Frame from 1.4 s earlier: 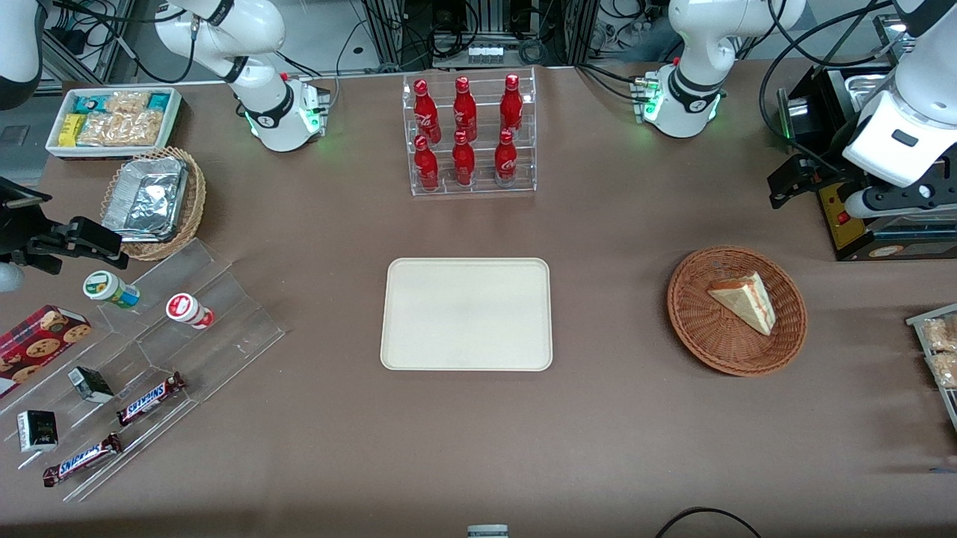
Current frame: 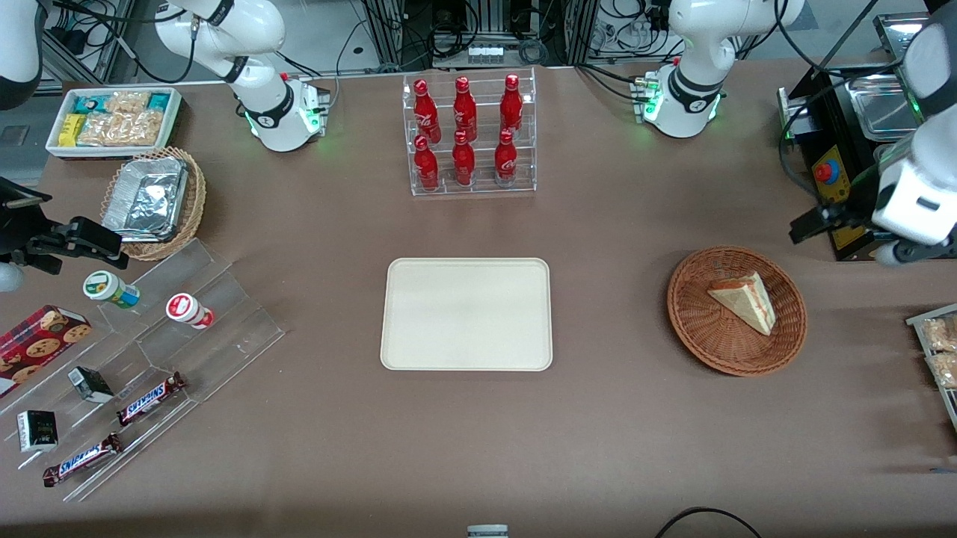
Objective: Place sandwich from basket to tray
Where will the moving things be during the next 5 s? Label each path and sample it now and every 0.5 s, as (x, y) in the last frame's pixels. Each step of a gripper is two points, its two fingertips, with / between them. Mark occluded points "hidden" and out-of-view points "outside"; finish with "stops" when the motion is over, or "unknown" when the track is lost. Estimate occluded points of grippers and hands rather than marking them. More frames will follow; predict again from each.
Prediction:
triangular sandwich: (746, 302) (746, 302) (746, 302) (746, 302) (746, 303) (753, 306) (681, 320) (594, 319) (535, 312) (524, 315) (522, 318)
gripper: (794, 238)/(847, 223) (767, 281)/(807, 260) (746, 289)/(774, 261) (744, 303)/(768, 274) (737, 304)/(755, 282) (753, 305)/(765, 290) (676, 316)/(693, 307) (584, 301)/(602, 297) (524, 293)/(542, 293) (522, 302)/(539, 303) (517, 306)/(535, 307)

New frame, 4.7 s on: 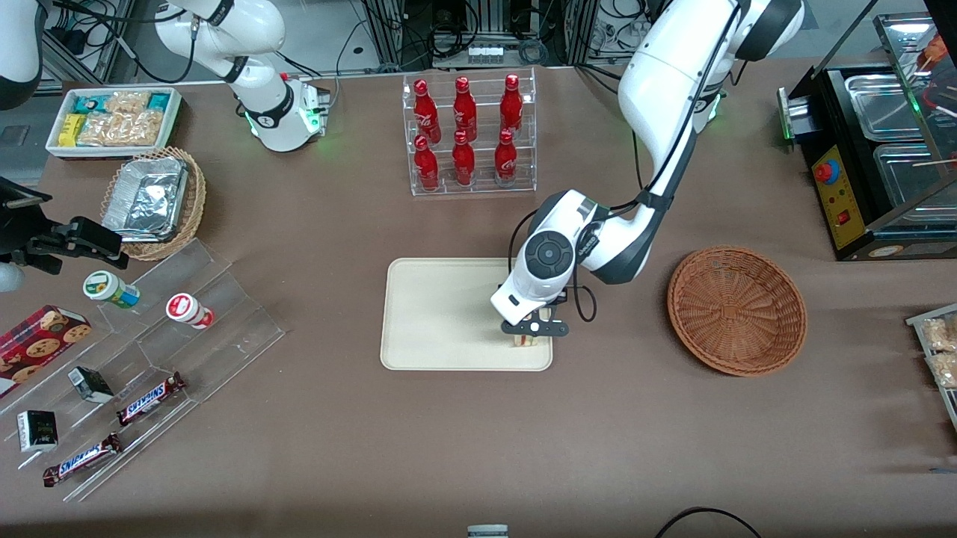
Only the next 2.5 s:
gripper: (520, 303)/(537, 303) (515, 307)/(536, 308) (515, 302)/(557, 302) (617, 304)/(666, 294) (730, 275)/(783, 263) (785, 217)/(844, 211)

